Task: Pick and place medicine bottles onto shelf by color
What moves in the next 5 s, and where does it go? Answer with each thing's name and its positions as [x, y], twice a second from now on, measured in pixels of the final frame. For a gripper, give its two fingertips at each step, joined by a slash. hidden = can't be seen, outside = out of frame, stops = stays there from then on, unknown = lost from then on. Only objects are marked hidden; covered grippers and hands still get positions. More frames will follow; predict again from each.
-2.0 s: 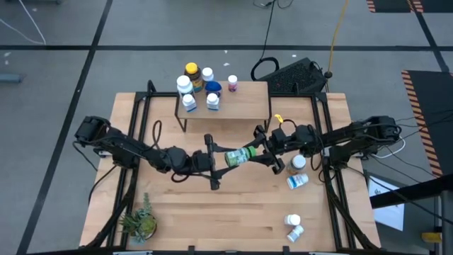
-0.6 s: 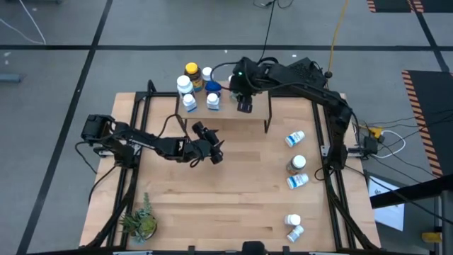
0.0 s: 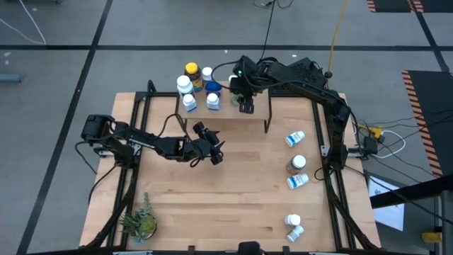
green-capped bottle: [236, 98] [233, 98] [231, 98] [227, 99] [226, 99] [228, 98] [230, 97] [232, 96] stops
robot's left gripper: [220, 132]/[225, 140] [220, 132]/[224, 140] [219, 132]/[224, 140] [218, 135]/[223, 144] [218, 134]/[222, 143] [218, 134]/[223, 143] [218, 134]/[223, 143] [218, 134]/[223, 143] [219, 134]/[224, 143] [223, 140]/[228, 149] [261, 169]/[262, 180]
robot's right gripper: [238, 100]/[239, 91] [235, 101]/[236, 88] [229, 98]/[230, 85] [232, 101]/[233, 88] [221, 96]/[226, 84] [225, 96]/[227, 91] [229, 95]/[231, 91] [231, 94]/[232, 90] [227, 103]/[228, 96] [231, 137]/[231, 130] [267, 158]/[266, 151]

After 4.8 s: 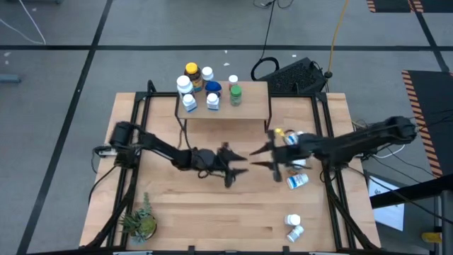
brown bottle with white cap: [296, 164] [296, 164] [296, 164] [296, 165] [297, 165] [297, 165] [297, 164] [297, 164] [297, 162] [297, 154] [295, 153]
robot's left gripper: [247, 159]/[248, 168] [284, 174]/[286, 185] [297, 150]/[301, 166] [297, 154]/[298, 171] [298, 155]/[300, 171] [299, 153]/[301, 169] [299, 152]/[301, 168] [300, 155]/[302, 165] [300, 154]/[303, 164] [299, 145]/[302, 156] [298, 142]/[302, 153]
robot's right gripper: [250, 161]/[249, 153] [290, 160]/[288, 152] [302, 161]/[299, 153] [297, 163]/[294, 155] [296, 163]/[293, 155] [297, 162]/[294, 155] [296, 163]/[294, 155] [296, 163]/[293, 155] [295, 164]/[292, 156] [297, 167]/[293, 160] [313, 181]/[307, 174]

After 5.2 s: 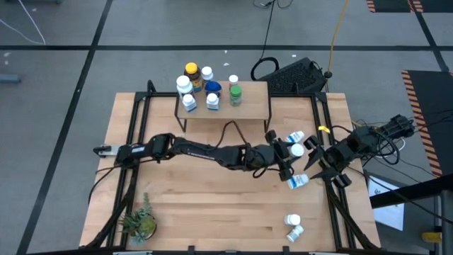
brown bottle with white cap: [294, 152] [276, 150] [257, 147] [243, 136] [239, 112] [237, 105] stops
robot's left gripper: [296, 144]/[300, 155] [286, 165]/[290, 176] [262, 161]/[269, 170] [242, 128]/[249, 137] [237, 100]/[244, 107] [234, 95]/[242, 103] [230, 93]/[242, 103] [224, 101]/[235, 114] [219, 129]/[229, 143] [224, 155]/[232, 168] [233, 158]/[240, 171]
robot's right gripper: [311, 178]/[305, 171] [310, 177]/[304, 169] [304, 176]/[299, 169] [293, 171]/[290, 163] [293, 171]/[289, 163] [292, 171]/[289, 164] [291, 172]/[288, 164] [279, 173]/[277, 166] [257, 178]/[256, 172] [277, 164]/[280, 158] [289, 142]/[296, 137]

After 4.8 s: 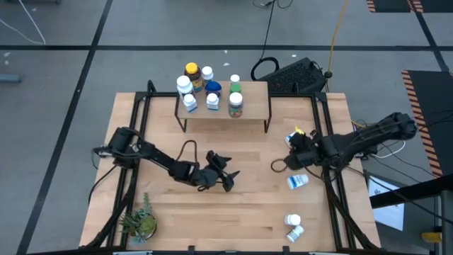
white bottle with blue label: [294, 138] hidden hidden [286, 132] [282, 132] [276, 136] [267, 149] [263, 160] [258, 170] [251, 176] [248, 176]
robot's left gripper: [231, 158]/[240, 170] [234, 159]/[242, 171] [237, 159]/[243, 172] [236, 162]/[242, 175] [236, 156]/[243, 168] [236, 157]/[243, 170] [236, 157]/[243, 170] [238, 159]/[243, 173] [239, 162]/[242, 176] [242, 166]/[244, 181] [242, 166]/[244, 182]
robot's right gripper: [291, 148]/[295, 143] [287, 139]/[299, 135] [285, 134]/[297, 135] [282, 135]/[293, 138] [284, 135]/[292, 137] [282, 140]/[287, 140] [269, 149]/[272, 146] [266, 163]/[268, 158] [263, 170]/[263, 163] [251, 179]/[252, 171] [251, 178]/[251, 170]

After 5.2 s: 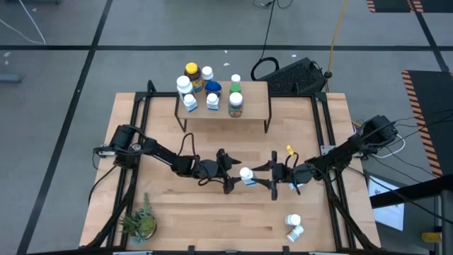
white bottle with blue label: [248, 176] [248, 178] [249, 181] [245, 185] [239, 209] [239, 209] [239, 210] [237, 212] [235, 215] [233, 218] [233, 218]
robot's left gripper: [241, 163]/[245, 177] [243, 166]/[247, 180] [245, 172]/[246, 187] [249, 171]/[249, 187] [244, 178]/[243, 194] [238, 192]/[233, 208] [232, 190]/[229, 206] [230, 189]/[226, 205] [230, 188]/[227, 204] [234, 186]/[232, 202] [236, 181]/[235, 198]
robot's right gripper: [251, 179]/[251, 171] [251, 179]/[251, 171] [252, 183]/[251, 175] [251, 179]/[251, 170] [250, 181]/[250, 172] [247, 212]/[242, 198] [247, 216]/[235, 207] [247, 211]/[235, 201] [247, 210]/[242, 202] [252, 200]/[250, 197] [249, 219]/[244, 206]

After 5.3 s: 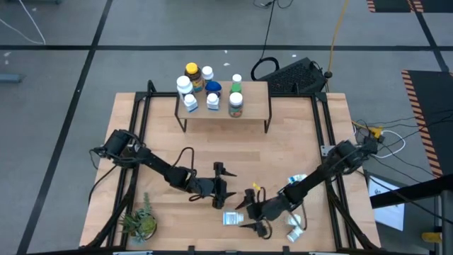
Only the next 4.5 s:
white bottle with blue label: [233, 218] [232, 220] [233, 212] [239, 196] [241, 186] [242, 184] [242, 185] [241, 186] [241, 183] [245, 187]
robot's left gripper: [237, 176]/[236, 193] [232, 179]/[232, 195] [218, 176]/[220, 191] [226, 175]/[228, 190] [239, 173]/[238, 188] [243, 174]/[241, 187] [242, 177]/[240, 186] [241, 179]/[241, 187] [242, 178]/[243, 187] [248, 184]/[248, 193]
robot's right gripper: [239, 226]/[235, 210] [237, 225]/[234, 213] [237, 214]/[235, 206] [244, 199]/[244, 191] [244, 189]/[246, 183] [244, 190]/[246, 184] [245, 191]/[246, 185] [243, 191]/[243, 180] [253, 191]/[251, 177] [252, 193]/[249, 178]

